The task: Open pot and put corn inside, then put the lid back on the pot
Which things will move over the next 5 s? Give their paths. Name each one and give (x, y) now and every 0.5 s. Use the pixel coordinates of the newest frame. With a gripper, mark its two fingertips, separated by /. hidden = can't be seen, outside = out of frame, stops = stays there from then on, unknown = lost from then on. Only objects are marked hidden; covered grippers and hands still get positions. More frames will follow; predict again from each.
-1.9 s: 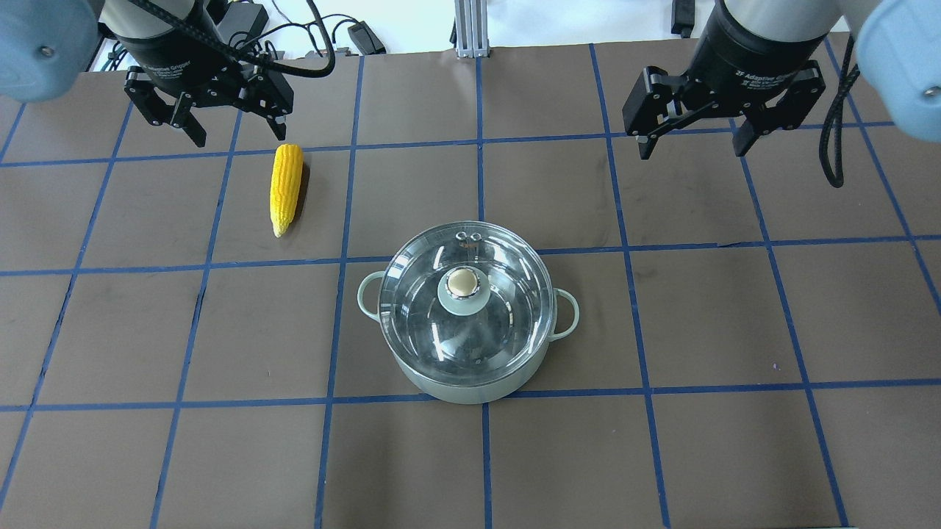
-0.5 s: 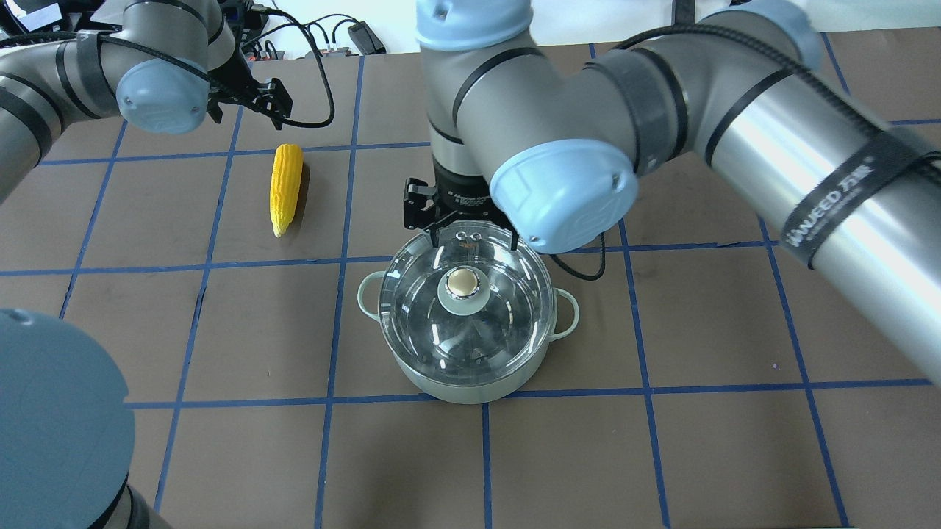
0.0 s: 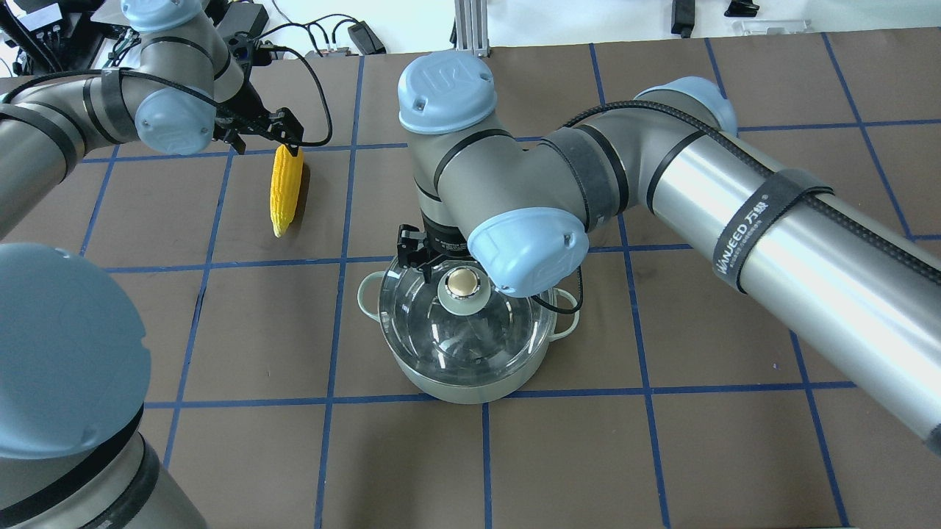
yellow corn cob: (285, 188) (285, 188) (285, 188) (281, 177) (269, 163) (260, 152) (291, 139) (330, 138) (384, 190) (438, 252) (462, 294)
glass pot lid with knob: (466, 301) (466, 301) (466, 301) (466, 301) (466, 300) (470, 294) (509, 265) (644, 218) (679, 216) stops
robot's left gripper: (241, 149)/(290, 150) (261, 173)/(306, 173) (270, 186)/(311, 187) (276, 179)/(297, 180) (261, 164)/(284, 163) (254, 154)/(273, 153) (285, 137)/(305, 135) (320, 133)/(342, 130) (374, 179)/(395, 175) (427, 235)/(448, 232) (453, 277)/(474, 275)
robot's right gripper: (431, 272)/(495, 275) (431, 275)/(494, 277) (436, 278)/(494, 281) (446, 280)/(483, 282) (447, 278)/(481, 280) (451, 264)/(488, 267) (486, 236)/(525, 239) (616, 187)/(657, 189) (658, 183)/(701, 184) stops

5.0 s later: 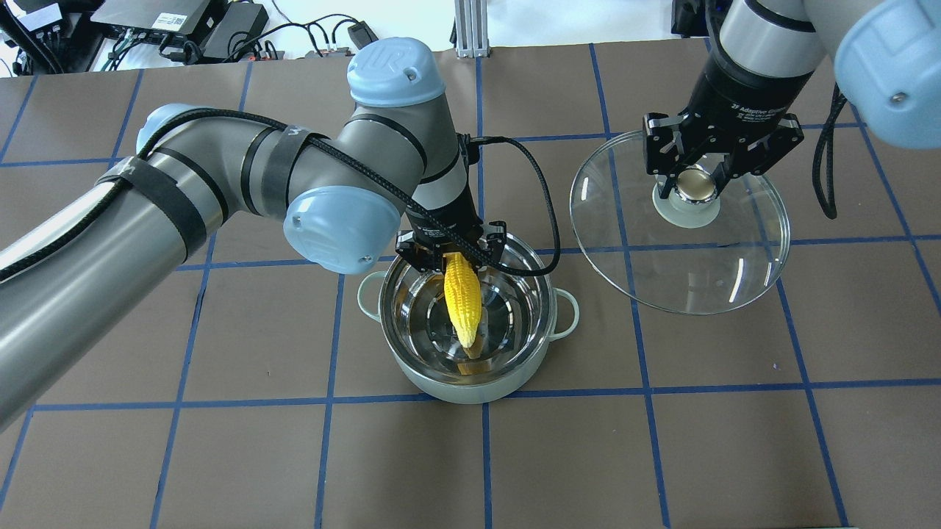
yellow corn cob: (462, 292) (468, 312) stops
glass pot lid with knob: (679, 220) (679, 222) (679, 222) (671, 224) (588, 247) (510, 265) (468, 278) (465, 291) (465, 297) stops
robot's left gripper: (452, 274)/(473, 272) (458, 292)/(479, 291) (439, 290)/(499, 285) (411, 263)/(474, 259) (334, 186)/(400, 180) (257, 146)/(326, 134) (209, 142)/(279, 129) (193, 141)/(267, 131) stops
robot's right gripper: (659, 187)/(702, 188) (658, 188)/(701, 188) (658, 188)/(701, 188) (655, 190)/(698, 190) (588, 214)/(630, 214) (485, 233)/(524, 235) (445, 249)/(482, 252) (448, 263)/(484, 267) (448, 272)/(483, 275) stops

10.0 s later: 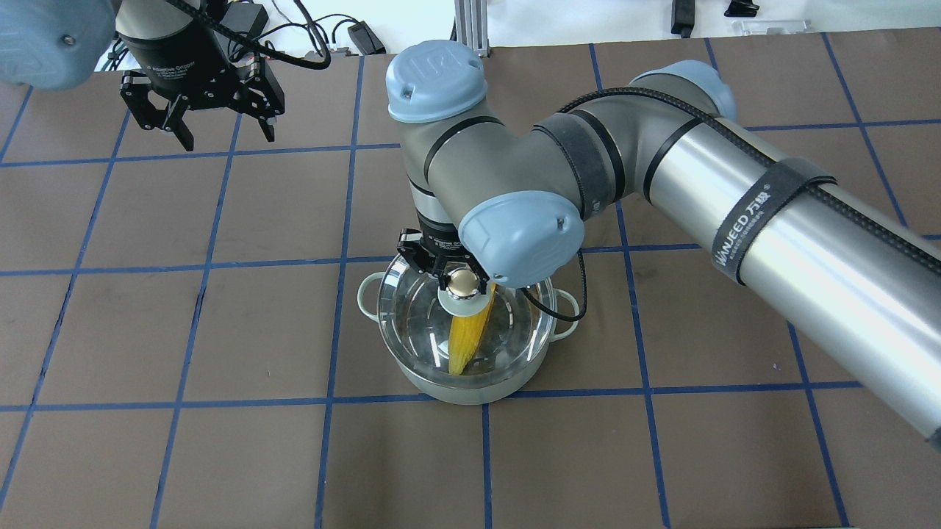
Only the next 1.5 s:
robot's right gripper: (447, 280)/(481, 283) (431, 272)/(497, 278) (472, 235)/(543, 244) (604, 181)/(685, 188)

